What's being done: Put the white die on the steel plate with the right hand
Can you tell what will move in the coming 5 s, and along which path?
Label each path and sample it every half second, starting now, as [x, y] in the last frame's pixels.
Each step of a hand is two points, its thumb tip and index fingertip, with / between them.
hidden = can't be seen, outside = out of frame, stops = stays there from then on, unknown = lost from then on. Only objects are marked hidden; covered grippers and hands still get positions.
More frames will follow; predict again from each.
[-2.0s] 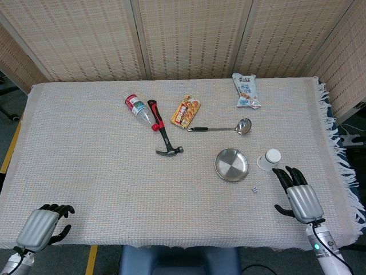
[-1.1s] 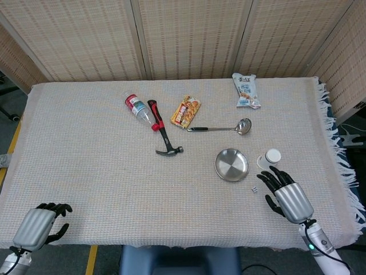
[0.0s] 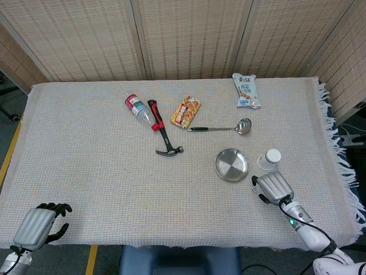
white die: [254, 190] [254, 190] [254, 190] [254, 190] [256, 191] [256, 192] [255, 191] [255, 191] [251, 184] [248, 167] [238, 170]
right robot hand: [260, 195]/[254, 185] [262, 196]/[256, 184] [261, 197]/[256, 187] [259, 196]/[255, 186] [259, 195]/[256, 188] [260, 195]/[257, 188] [258, 195]/[255, 188] [256, 195]/[254, 188] [252, 187]/[250, 180] [249, 171]/[248, 164] [240, 169]/[239, 157]

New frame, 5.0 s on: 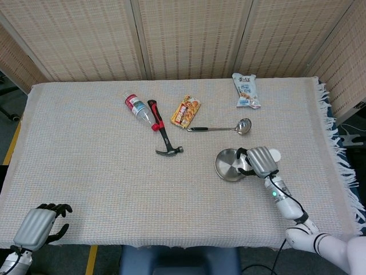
white paper cup: [269, 159] [269, 159] [269, 159] [269, 159] [267, 158] [252, 159] [237, 162] [233, 164] [236, 162] [242, 162] [244, 164]
right robot hand: [239, 169]/[238, 158] [254, 170]/[248, 142] [263, 170]/[258, 144] [268, 166]/[265, 149] [268, 162]/[265, 150] [253, 163]/[251, 150] [237, 166]/[234, 154] [232, 167]/[229, 156] [235, 166]/[232, 154] [241, 166]/[237, 155] [241, 168]/[238, 156]

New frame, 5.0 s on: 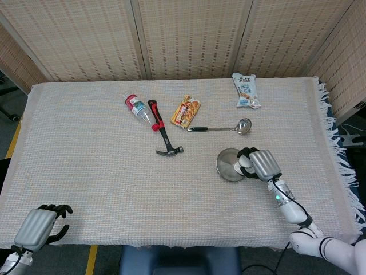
white paper cup: [244, 164] [237, 162] [237, 164] [236, 161] [234, 161] [236, 159] [236, 160] [237, 161] [230, 167] [256, 168] [272, 172]
round steel plate: [233, 165] [232, 165] [232, 165] [232, 165] [232, 167] [232, 167] [235, 165] [236, 165] [231, 170] stops
right robot hand: [241, 168]/[238, 156] [231, 167]/[228, 156] [234, 168]/[231, 159] [234, 165]/[232, 155] [227, 166]/[225, 156] [230, 162]/[229, 154] [230, 162]/[228, 156] [231, 162]/[229, 158] [224, 167]/[222, 162] [245, 168]/[244, 162] [264, 174]/[262, 160]

